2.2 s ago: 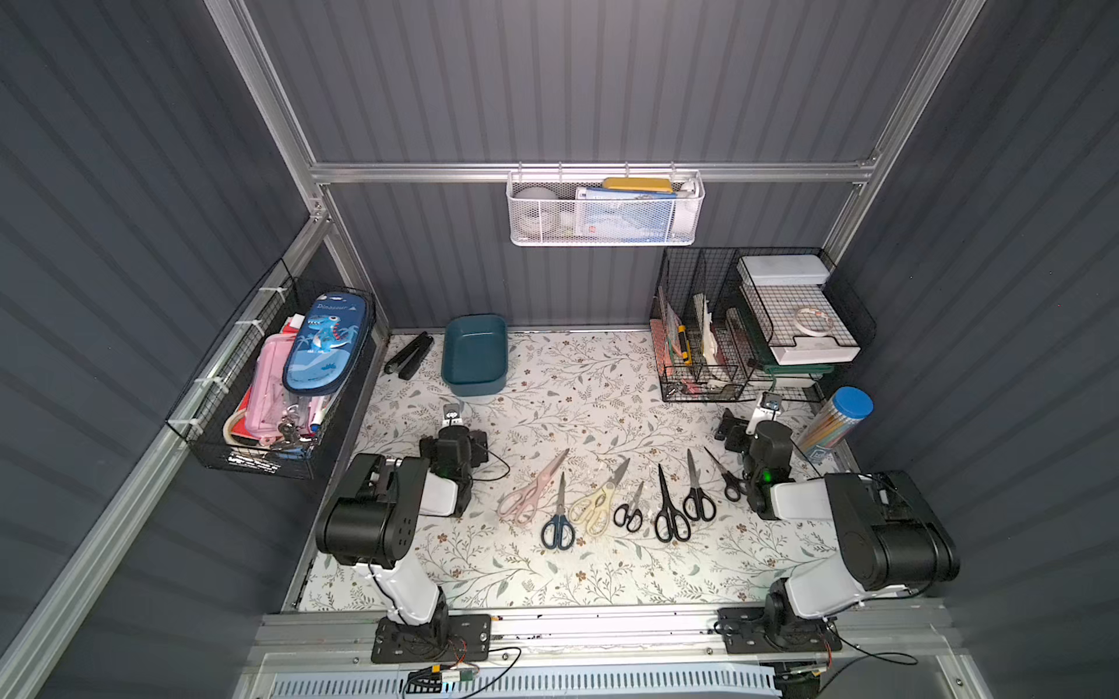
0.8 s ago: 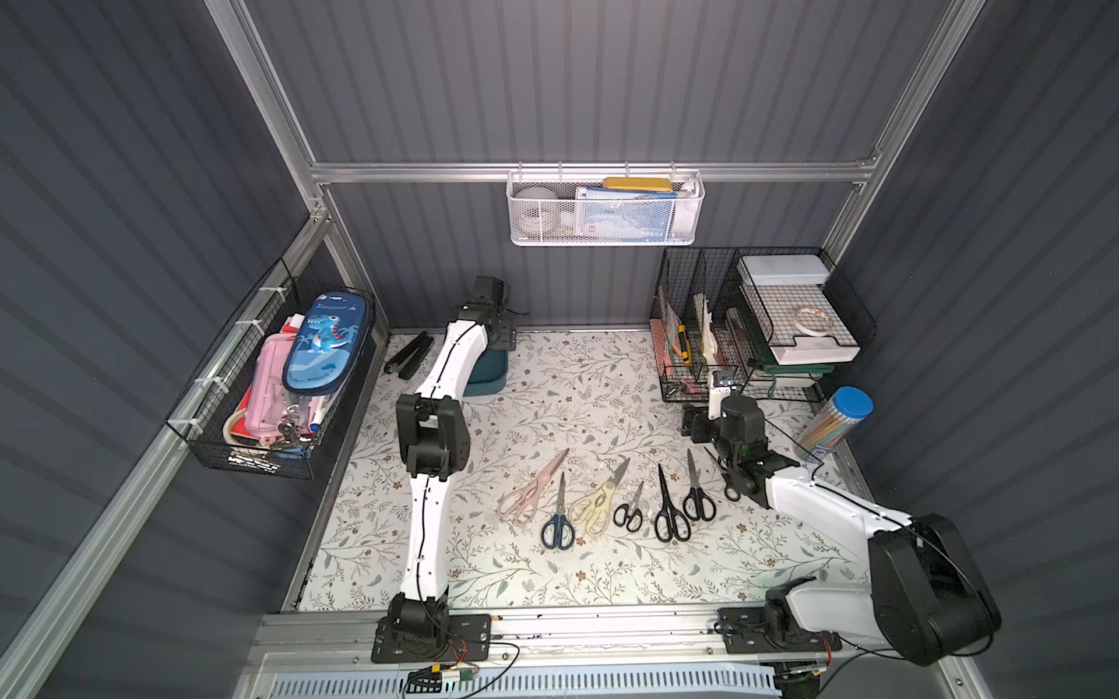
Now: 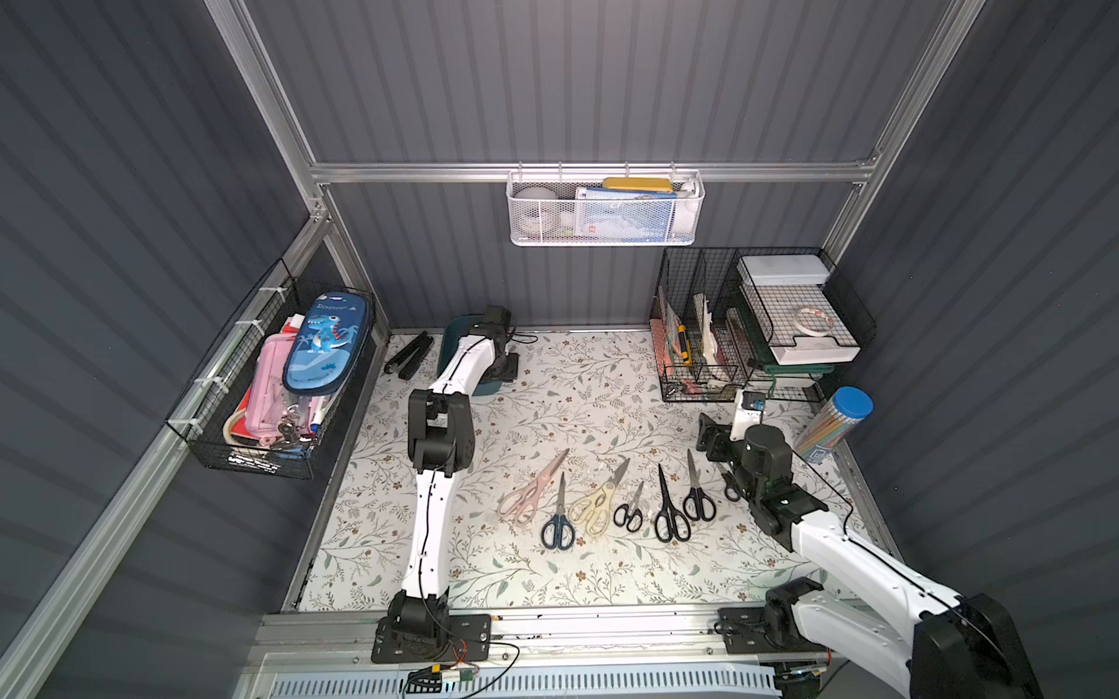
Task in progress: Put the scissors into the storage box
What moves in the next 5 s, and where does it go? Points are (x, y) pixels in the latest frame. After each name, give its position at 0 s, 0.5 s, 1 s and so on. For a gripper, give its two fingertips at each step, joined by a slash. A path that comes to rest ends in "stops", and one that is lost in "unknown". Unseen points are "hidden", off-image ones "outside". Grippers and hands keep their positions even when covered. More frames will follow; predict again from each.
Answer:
teal storage box: (474, 355) (473, 393) (478, 431) (478, 443) stops
left gripper: (500, 372)/(510, 372) (506, 416)/(513, 416) (514, 456)/(521, 456) (514, 470)/(524, 470) (514, 472)/(528, 472) (512, 485)/(529, 487) (510, 499)/(531, 503) (509, 507)/(532, 511) (515, 505)/(532, 509) (523, 502)/(532, 507) (536, 494)/(543, 497)
right gripper: (698, 444)/(705, 418) (699, 464)/(704, 438) (690, 492)/(691, 467) (682, 503)/(681, 478) (678, 507)/(677, 481) stops

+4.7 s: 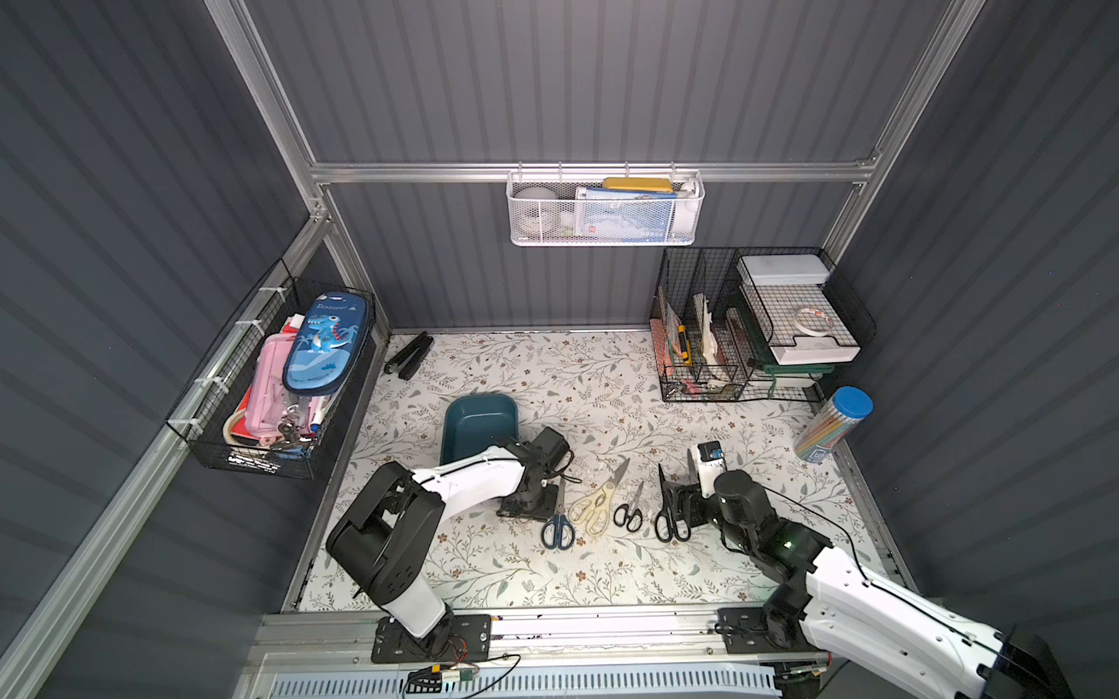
teal storage box: (479, 446) (479, 446) (479, 446) (479, 446) (495, 442) (504, 444) stops
pink scissors: hidden hidden hidden (484, 454) (504, 456) (514, 456) stops
blue-handled scissors: (558, 517) (558, 517) (558, 517) (558, 517) (558, 517) (558, 517) (558, 517) (558, 517) (558, 516) (561, 508) (567, 497)
left gripper: (525, 503)/(532, 507) (543, 488)/(550, 490) (518, 421)/(525, 423) (484, 454)/(491, 456) (505, 465)/(519, 467) (505, 465)/(523, 467) (530, 491)/(550, 493) (542, 516)/(563, 518) (548, 525)/(564, 527) (554, 521)/(560, 522) (559, 511)/(565, 512)

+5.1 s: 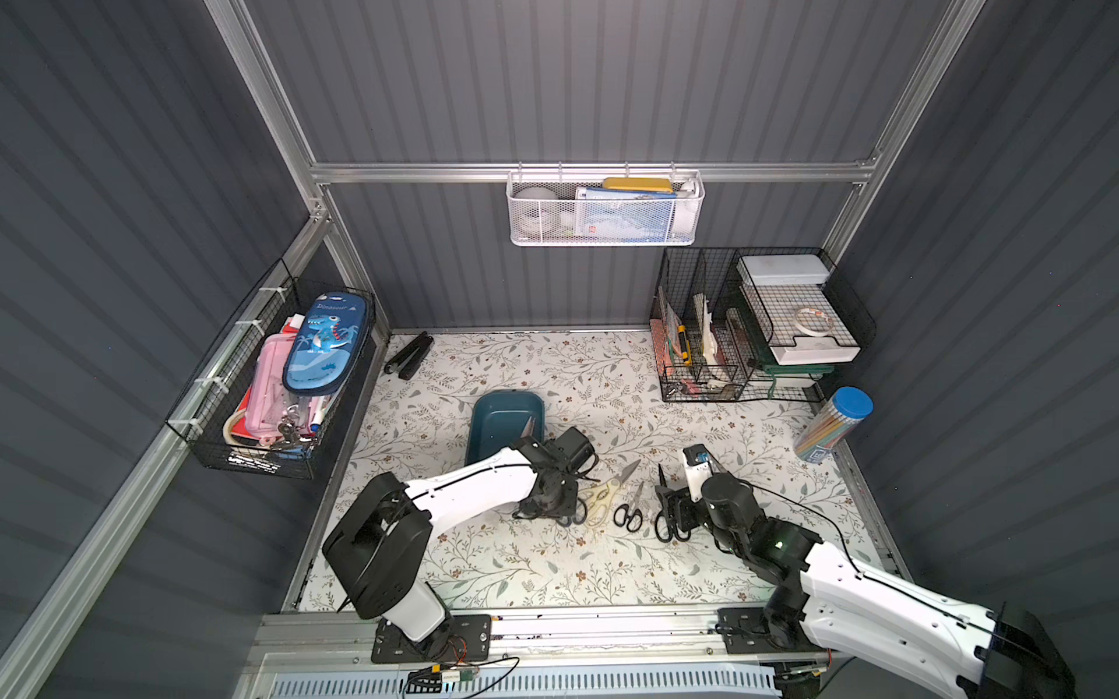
blue-handled scissors: (568, 495) (532, 435) (497, 449) stops
cream-handled scissors: (603, 495) (603, 495) (603, 495) (603, 495) (603, 495) (603, 495) (603, 495) (603, 495) (602, 487) (598, 451) (500, 442)
left gripper: (559, 509)/(566, 510) (523, 449)/(530, 451) (491, 454)/(498, 456) (486, 454)/(501, 457) (503, 432)/(522, 436) (578, 462)/(595, 471) (583, 498)/(599, 508) (589, 501)/(598, 507) (590, 495)/(597, 501) (587, 465)/(594, 470) (495, 451)/(502, 453)

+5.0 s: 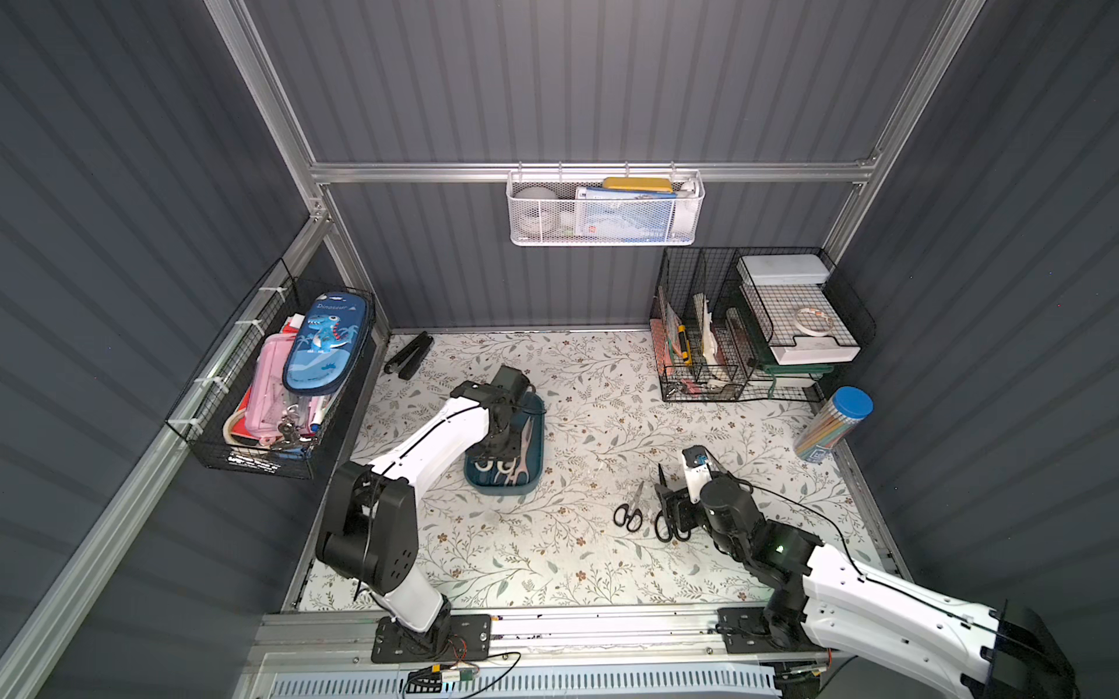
teal storage box: (505, 442) (505, 442) (522, 440) (533, 440) stops
pink scissors: (516, 456) (516, 456) (534, 454) (544, 454) stops
blue-handled scissors: (495, 454) (495, 454) (511, 454) (521, 454) stops
cream-handled scissors: (500, 442) (510, 451) (534, 451) (547, 451) stops
left gripper: (495, 451)/(502, 453) (505, 461)/(512, 463) (528, 463)/(540, 465) (533, 463)/(551, 467) (535, 444)/(554, 447) (598, 482)/(617, 489) (617, 505)/(636, 510) (619, 505)/(638, 510) stops

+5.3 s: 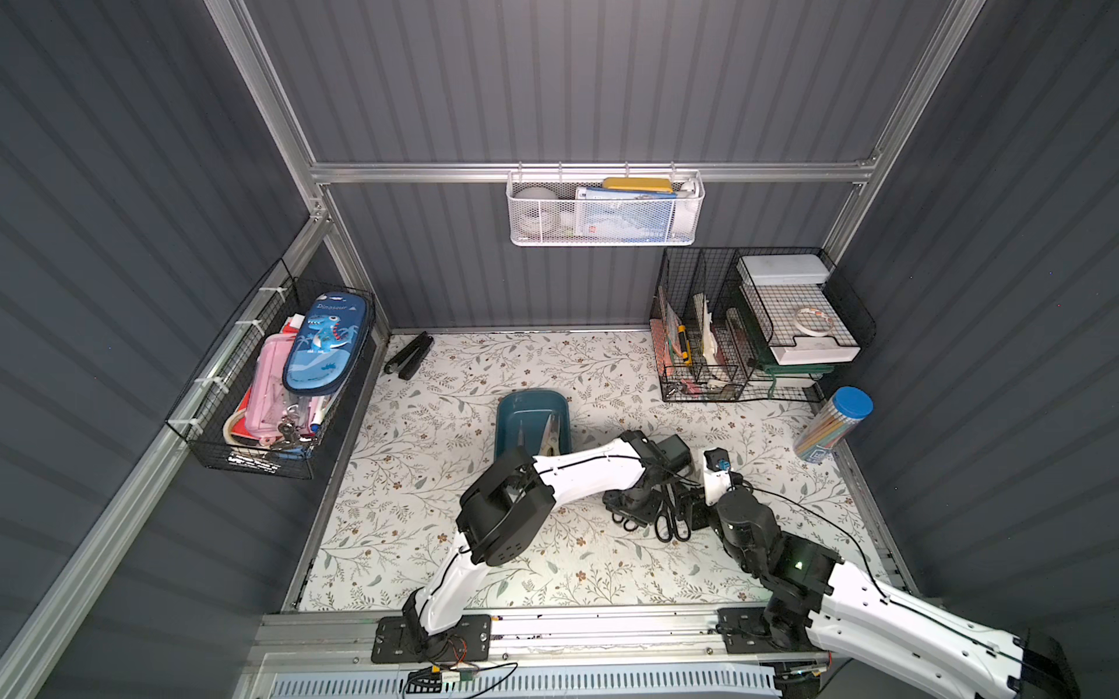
small black-handled scissors: (629, 510) (629, 510) (628, 506) (612, 487) (575, 466) (533, 445) stops
left gripper: (628, 509)/(643, 516) (628, 509)/(638, 514) (628, 507)/(635, 511) (612, 487)/(619, 491) (574, 466)/(581, 470) (531, 447)/(538, 450) (525, 446)/(531, 449) (521, 447)/(539, 453) (521, 444)/(537, 449) (528, 475)/(529, 499) (535, 482)/(531, 511)
right gripper: (675, 507)/(673, 479) (677, 507)/(675, 479) (681, 505)/(676, 476) (683, 504)/(678, 473) (683, 504)/(678, 472) (682, 505)/(677, 473) (682, 505)/(677, 474) (677, 505)/(673, 475) (666, 498)/(663, 474) (664, 499)/(678, 492) (661, 509)/(682, 507)

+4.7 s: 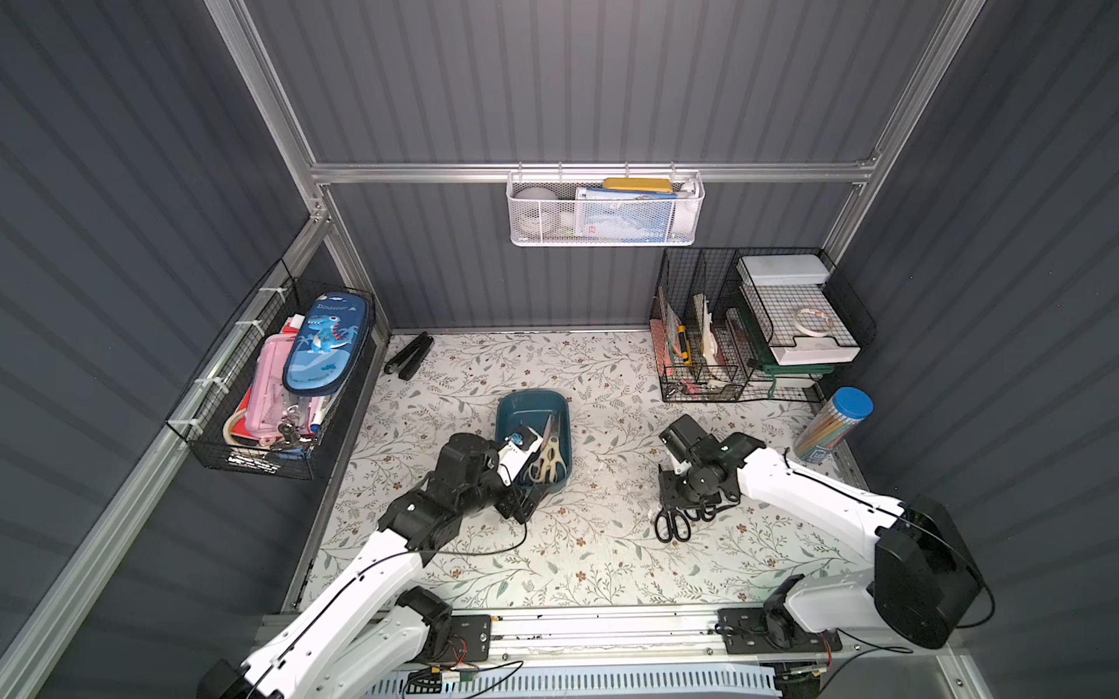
large all-black scissors: (670, 509) (670, 509) (668, 507) (644, 478) (586, 430) (549, 439) (530, 445) stops
left gripper: (530, 486)/(526, 516) (538, 480)/(533, 509) (540, 479)/(534, 507) (529, 477)/(525, 502) (508, 473)/(511, 492) (504, 472)/(507, 492) (507, 474)/(509, 495) (524, 480)/(522, 505) (534, 482)/(528, 511) stops
right gripper: (663, 500)/(684, 498) (660, 514)/(681, 512) (663, 517)/(677, 516) (643, 489)/(652, 486) (587, 442)/(596, 438) (548, 450)/(558, 445) (573, 434)/(587, 439) (653, 470)/(672, 474) (688, 499)/(708, 497) (690, 498)/(700, 497) (689, 494)/(698, 492)

